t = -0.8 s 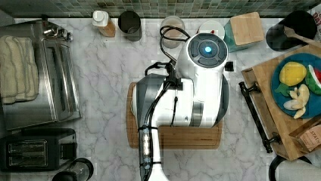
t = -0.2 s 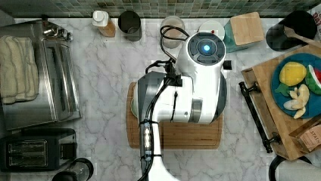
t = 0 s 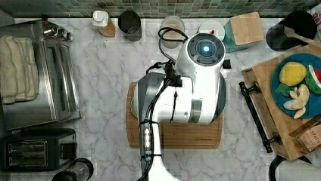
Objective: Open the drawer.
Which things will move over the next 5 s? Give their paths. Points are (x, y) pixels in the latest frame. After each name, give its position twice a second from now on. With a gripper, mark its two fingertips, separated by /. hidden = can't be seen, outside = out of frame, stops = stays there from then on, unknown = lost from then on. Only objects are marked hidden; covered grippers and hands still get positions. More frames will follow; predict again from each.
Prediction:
gripper: (194, 89)/(175, 74) (200, 89)/(176, 84) (215, 92)/(192, 97) (239, 89)/(215, 95) (256, 88)/(233, 97) (267, 100)/(244, 108) (272, 106)/(250, 114) (267, 109)/(245, 116) (263, 110)/(242, 115) (263, 116)/(243, 122) (258, 116)/(238, 124)

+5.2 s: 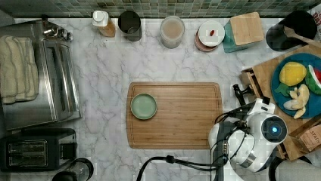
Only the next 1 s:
wooden drawer with black handle: (287, 107) (266, 115) (244, 123)
gripper: (253, 117)/(234, 124) (230, 125)/(211, 131) (208, 130)/(189, 136)

